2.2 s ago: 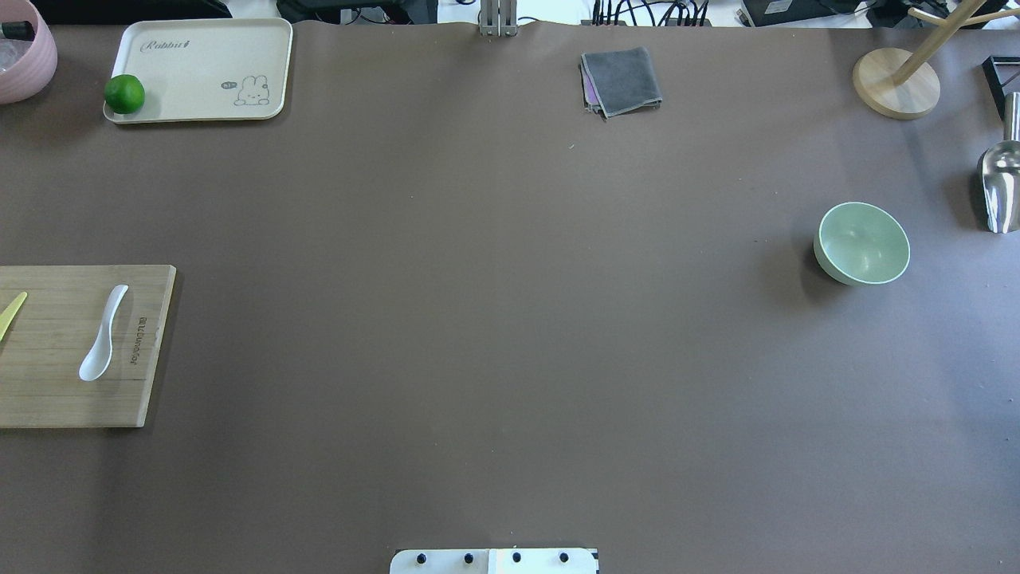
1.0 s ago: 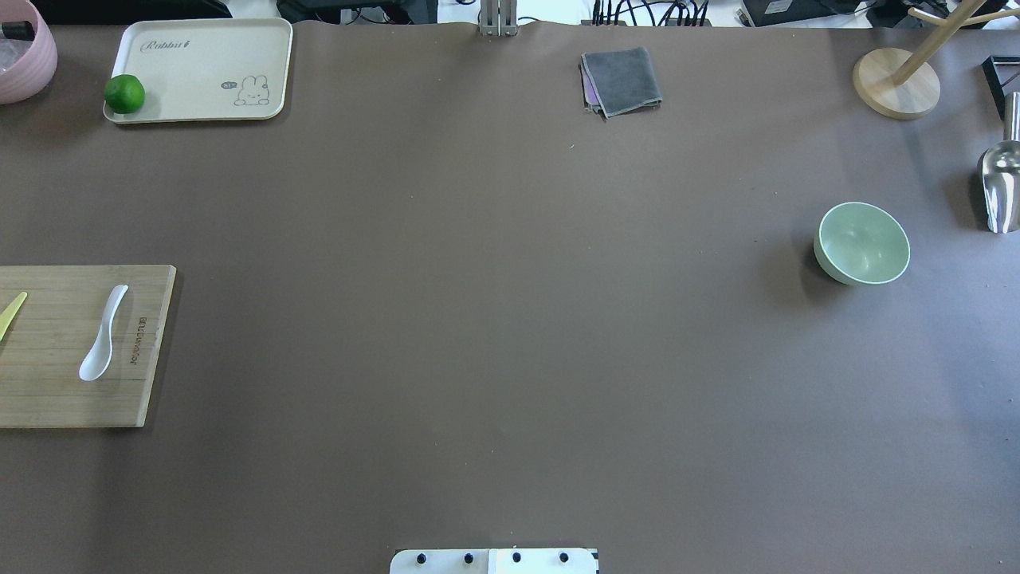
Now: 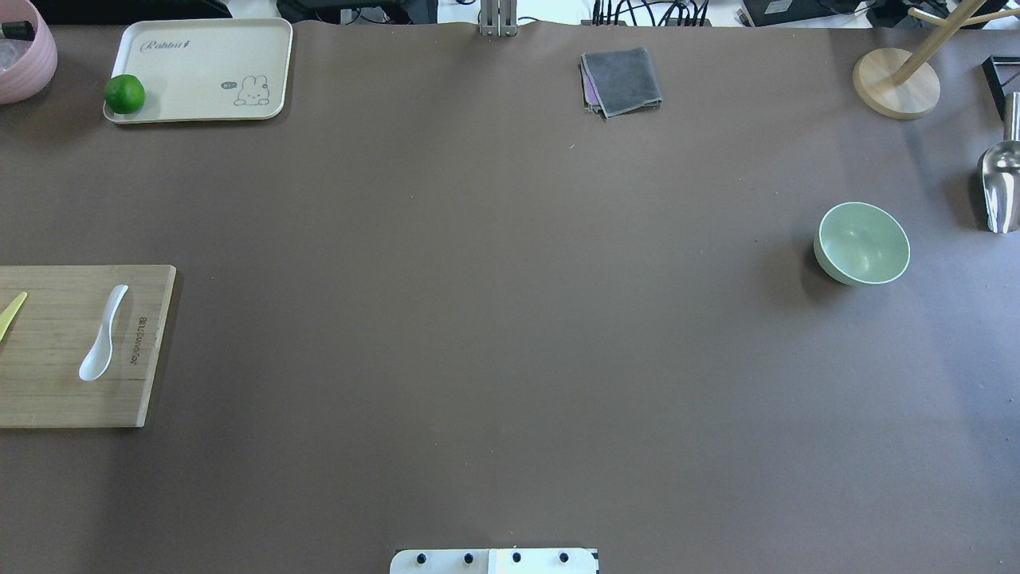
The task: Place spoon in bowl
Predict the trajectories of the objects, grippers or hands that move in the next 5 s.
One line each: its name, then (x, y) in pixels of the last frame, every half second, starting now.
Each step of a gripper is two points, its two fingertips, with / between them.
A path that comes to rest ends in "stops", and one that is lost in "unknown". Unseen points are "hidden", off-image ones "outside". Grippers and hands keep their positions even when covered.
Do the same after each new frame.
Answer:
pale green bowl: (862, 244) (862, 244) (862, 244) (862, 244) (862, 244) (862, 244) (862, 244) (862, 244) (859, 245) (785, 252) (700, 259)
robot's left gripper: outside outside outside outside outside outside/(53, 277) (26, 292)/(80, 296) (32, 296)/(87, 299) (30, 298)/(85, 302) (57, 316)/(103, 320) (78, 326)/(115, 330)
robot's right gripper: outside outside outside (1015, 252)/outside (972, 248)/outside (925, 228)/(974, 230) (897, 239)/(943, 239) (891, 247)/(930, 247) (890, 256)/(905, 255) (871, 239)/(873, 239) (752, 254)/(754, 254)

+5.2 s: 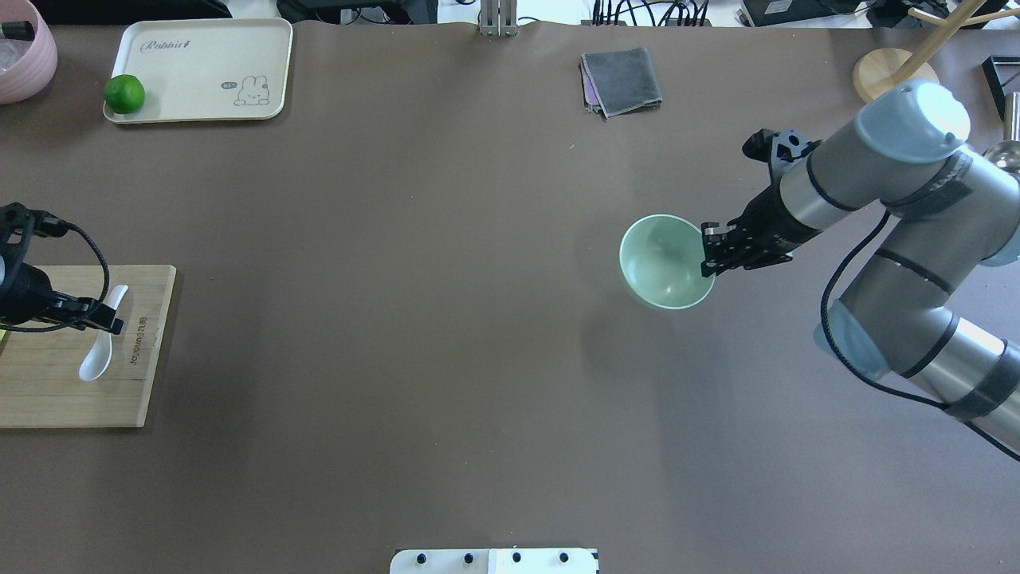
pale green bowl: (668, 262) (590, 313) (544, 344) (510, 363) (494, 372) stops
white ceramic spoon: (104, 335) (104, 335) (105, 336) (149, 311) (264, 294) (370, 308) (453, 358) (471, 364) (475, 362) stops
robot's left gripper: (86, 323)/(119, 328) (95, 320)/(123, 324) (107, 322)/(116, 323) (144, 301)/(153, 302) (261, 278)/(271, 277) (366, 294)/(376, 292) (448, 340)/(460, 338) (389, 316)/(438, 314) (205, 240)/(262, 245) outside/(49, 229) outside
robot's right gripper: (706, 277)/(708, 278) (629, 330)/(631, 330) (584, 359)/(587, 359) (553, 376)/(556, 377) (528, 373)/(541, 376) (580, 296)/(635, 312) (714, 266)/(770, 276) (754, 260)/(810, 270) (869, 239)/(924, 242) (1011, 227)/outside outside

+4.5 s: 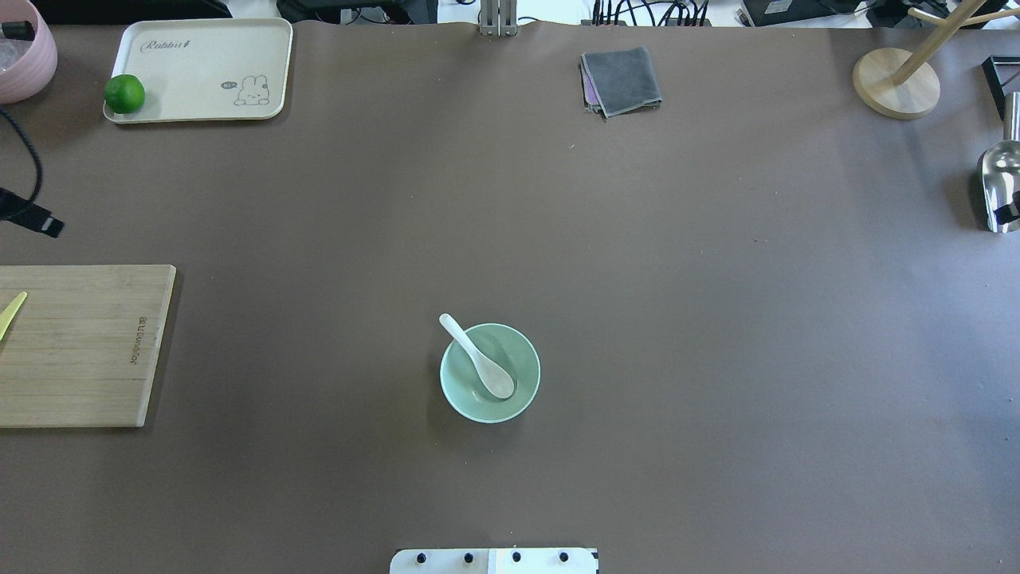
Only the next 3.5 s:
robot's left gripper: (0, 207)/(55, 230) outside outside outside outside outside outside outside
robot's right gripper: (1007, 227)/outside outside outside outside outside outside outside outside

